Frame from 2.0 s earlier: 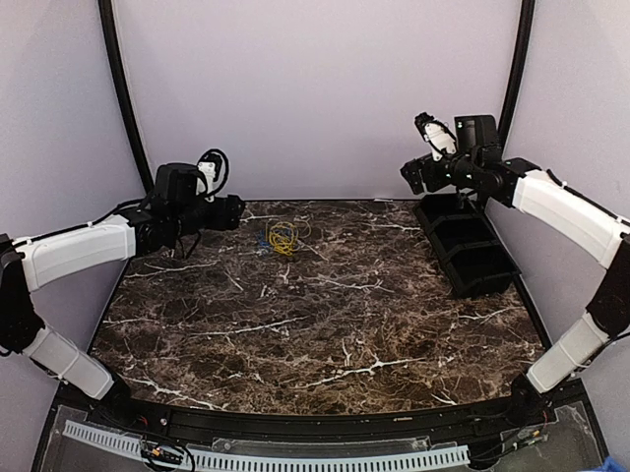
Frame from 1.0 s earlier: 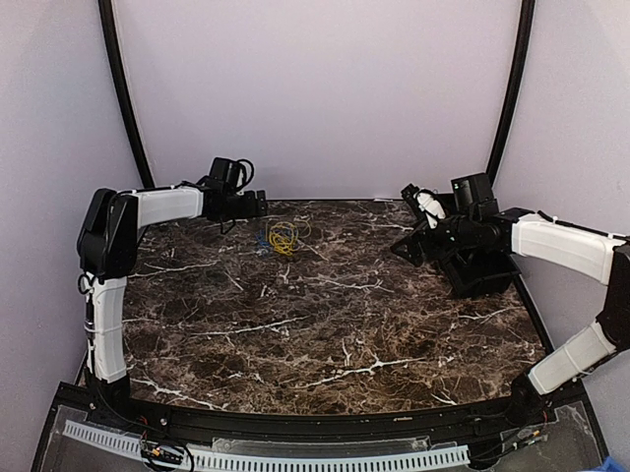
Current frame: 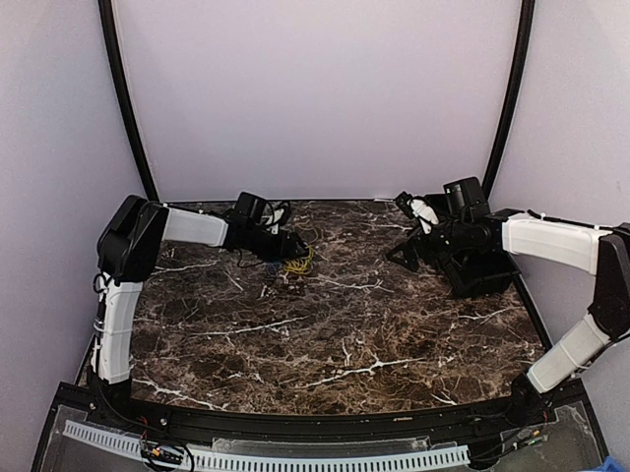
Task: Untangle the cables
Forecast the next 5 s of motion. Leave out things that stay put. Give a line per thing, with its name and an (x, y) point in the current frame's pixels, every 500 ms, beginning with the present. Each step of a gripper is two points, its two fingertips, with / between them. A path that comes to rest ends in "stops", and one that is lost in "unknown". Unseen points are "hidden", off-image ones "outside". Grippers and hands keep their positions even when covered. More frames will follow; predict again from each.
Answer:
yellow cable with black mark: (302, 255) (321, 296) (316, 287) (316, 287) (316, 287) (317, 286) (318, 279) (317, 269) (316, 271) (315, 271) (310, 263)
coiled yellow cable: (297, 263) (327, 303) stops
blue cable: (285, 262) (314, 306) (310, 304) stops
robot's left gripper: (292, 256)/(309, 253) (310, 276)/(326, 278) (284, 251)/(307, 252) (284, 260)/(305, 258) (284, 260)/(305, 257) (286, 258)/(307, 256) (306, 244)/(326, 249) (301, 215)/(317, 224) (313, 210)/(325, 212) (318, 216)/(320, 217) (304, 188)/(305, 188)
robot's right gripper: (388, 256)/(409, 235) (385, 254)/(403, 233) (371, 243)/(386, 227) (342, 257)/(350, 248) (337, 265)/(342, 260) (338, 263)/(338, 263) (334, 207)/(334, 207) (334, 203)/(334, 203) (327, 209)/(327, 208) (327, 208)/(329, 204) (311, 243)/(322, 224)

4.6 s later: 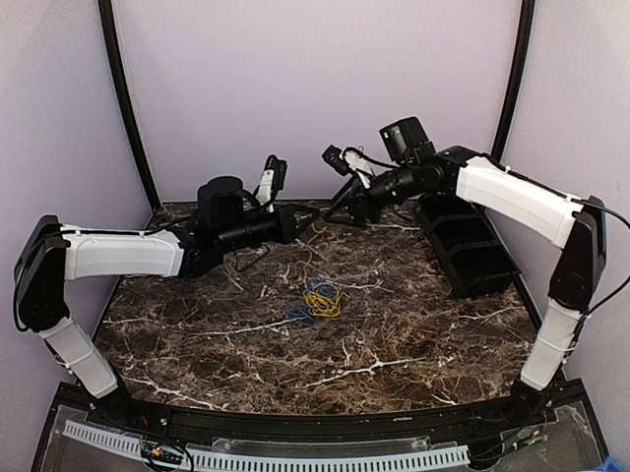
yellow cable with black mark: (315, 271) (308, 260) (292, 218) (273, 166) (262, 155) (246, 131) (228, 111) (163, 239) (205, 288) (224, 305) (226, 310)
coiled yellow cable: (323, 301) (322, 305) (322, 304) (323, 302) (323, 300) (329, 291) (340, 278) stops
blue cable: (311, 302) (310, 303) (309, 304) (309, 305) (311, 305) (318, 296) (328, 281) stops
robot's left gripper: (318, 214)/(318, 214) (298, 177)/(299, 177) (283, 129)/(284, 129) outside outside outside outside (164, 69)/(165, 69) (212, 146)/(213, 146) (255, 217)/(280, 222) (246, 289)/(262, 296)
robot's right gripper: (325, 220)/(332, 205) (305, 246)/(316, 229) (296, 269)/(303, 262) (303, 277)/(304, 277) (305, 279)/(309, 276) (319, 273)/(325, 269) (348, 261)/(356, 257) (353, 252)/(362, 245) (334, 229)/(341, 215) (332, 249)/(337, 234) (330, 259)/(335, 244)

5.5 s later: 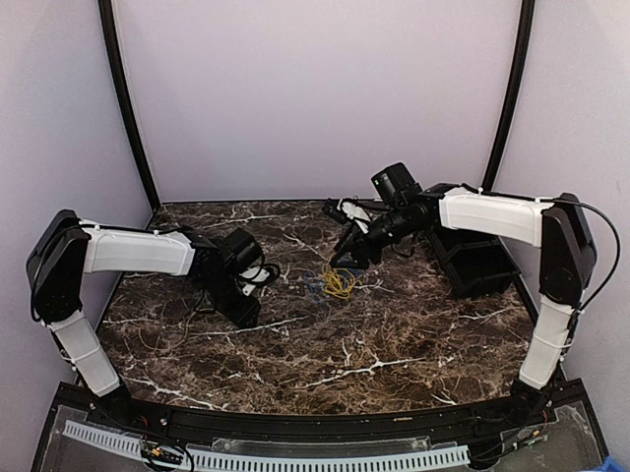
yellow cable with black mark: (222, 311) (221, 312) (220, 310) (247, 266) (270, 233) (289, 218) (285, 209) (286, 215) (283, 204) (287, 210) (286, 210)
robot's left gripper: (241, 315)/(254, 325) (244, 310)/(251, 317) (247, 318)/(248, 318) (267, 226)/(267, 227) (289, 170)/(289, 170) (301, 150)/(301, 150) (293, 134)/(293, 134) (293, 138)/(293, 137) (290, 144)/(290, 143) (293, 146)/(293, 146) (293, 140)/(293, 140)
robot's right gripper: (332, 265)/(336, 251) (332, 266)/(336, 251) (332, 266)/(336, 252) (326, 217)/(333, 195) (307, 175)/(315, 142) (292, 189)/(296, 161) (286, 192)/(288, 185) (286, 199)/(287, 187) (311, 221)/(317, 194) (289, 201)/(295, 174) (282, 198)/(281, 187)

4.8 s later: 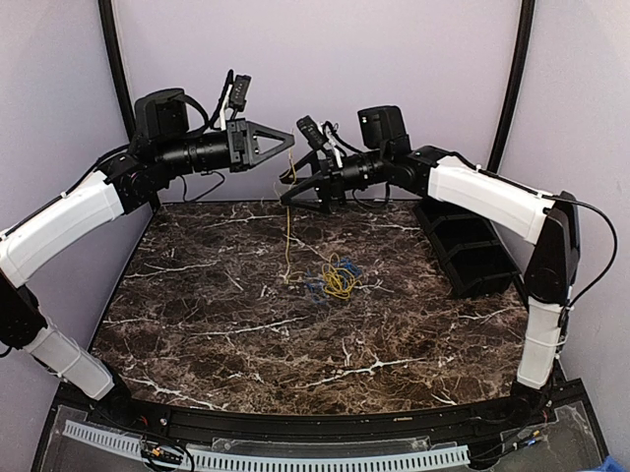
yellow cable with black mark: (287, 210) (282, 210) (281, 211) (336, 196) (403, 177) (440, 168) (451, 176) (452, 185) (451, 191) (457, 182) (453, 192)
robot's left gripper: (293, 142)/(293, 141) (291, 139)/(291, 139) (291, 141)/(291, 141) (274, 159)/(284, 154) (266, 189)/(283, 189) (271, 196)/(287, 197) (274, 202)/(291, 202) (275, 200)/(292, 200) (276, 202)/(292, 202) (278, 205)/(294, 205) (278, 207)/(294, 208)
robot's right gripper: (283, 202)/(282, 181) (280, 193)/(280, 184) (277, 182)/(277, 181) (314, 170)/(315, 170) (428, 132)/(428, 132) (450, 136)/(451, 136) (460, 149)/(460, 149) (458, 169)/(458, 169) (459, 177)/(459, 177) (464, 160)/(464, 160) (462, 171)/(463, 171)

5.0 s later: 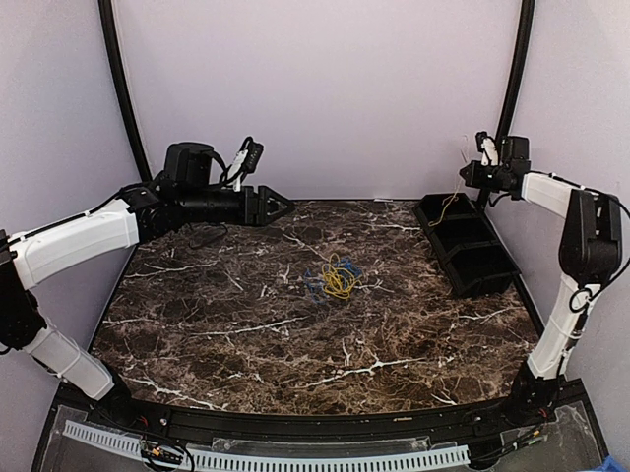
yellow cable with black mark: (453, 193) (452, 199) (451, 203) (447, 212) (444, 214) (441, 210) (438, 207) (438, 206) (435, 207) (432, 207) (430, 208)
robot's left gripper: (278, 207)/(294, 208) (279, 211)/(295, 211) (283, 215)/(300, 215) (283, 219)/(299, 219) (283, 221)/(299, 222) (281, 225)/(297, 225) (277, 230)/(293, 230) (277, 228)/(292, 228) (277, 228)/(292, 227) (281, 232)/(297, 230) (282, 233)/(298, 231)
robot's right gripper: (462, 172)/(462, 172) (463, 173)/(463, 173) (464, 176)/(465, 177) (456, 194)/(456, 194) (451, 201)/(452, 201) (444, 206)/(449, 208) (445, 195)/(458, 199) (429, 180)/(443, 183) (429, 190)/(434, 191) (432, 192)/(433, 192) (427, 187)/(442, 189)

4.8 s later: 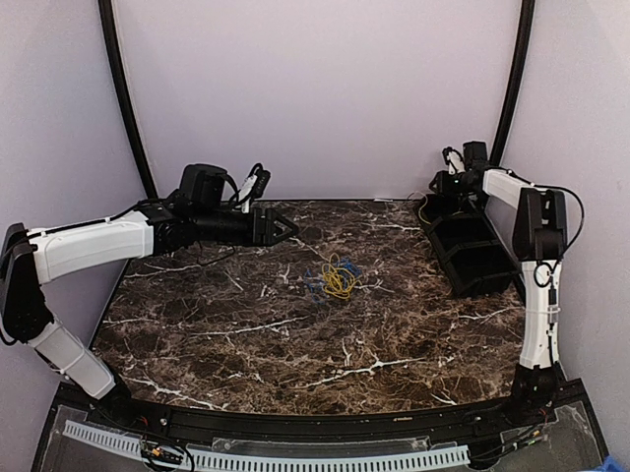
yellow cable with black mark: (430, 207) (429, 208) (427, 208) (427, 208) (427, 209) (427, 209) (430, 206) (437, 202) (447, 199) (456, 194) (461, 205)
robot's left gripper: (282, 233)/(298, 231) (282, 234)/(298, 232) (284, 233)/(299, 231) (284, 232)/(299, 231) (287, 234)/(301, 232) (288, 240)/(303, 238) (289, 241)/(304, 239) (293, 238)/(307, 236) (297, 244)/(310, 242) (298, 245)/(312, 243) (296, 250)/(310, 248)
robot's right gripper: (430, 187)/(440, 188) (424, 195)/(437, 196) (423, 202)/(428, 202) (427, 204)/(429, 205) (417, 204)/(425, 205) (407, 213)/(417, 214) (413, 215)/(413, 215) (448, 163)/(448, 163) (467, 180)/(468, 180) (484, 185)/(484, 185) (456, 201)/(456, 201)

